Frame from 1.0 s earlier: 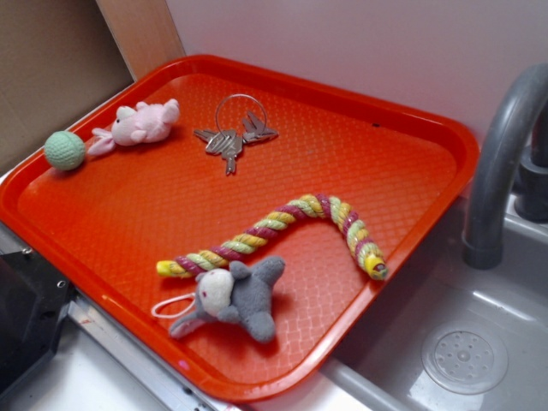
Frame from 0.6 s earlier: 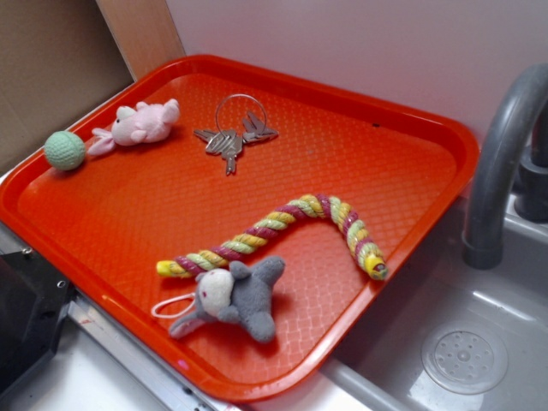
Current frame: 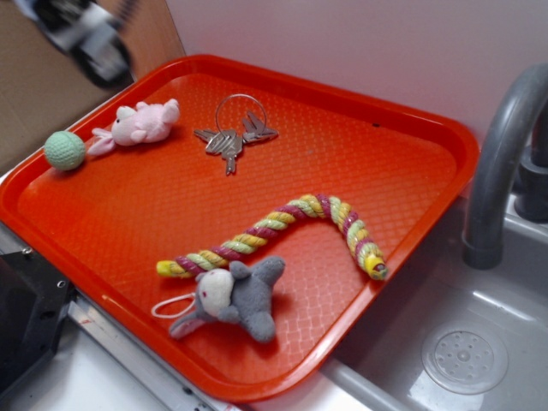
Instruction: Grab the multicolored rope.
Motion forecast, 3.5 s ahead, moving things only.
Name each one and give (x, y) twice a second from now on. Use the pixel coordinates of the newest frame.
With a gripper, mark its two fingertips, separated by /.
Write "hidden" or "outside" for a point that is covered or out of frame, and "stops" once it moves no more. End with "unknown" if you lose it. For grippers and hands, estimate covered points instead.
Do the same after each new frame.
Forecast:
multicolored twisted rope: (284, 218) (284, 218) (284, 218) (284, 218) (284, 218) (283, 224) (265, 218) (220, 95)
robot's right gripper: (123, 52)/(159, 72) (222, 134)/(266, 173) (253, 171)/(297, 212) (262, 204)/(303, 246) (275, 223)/(312, 266) (283, 233)/(305, 258) (266, 221)/(281, 239) (216, 92)/(241, 100)

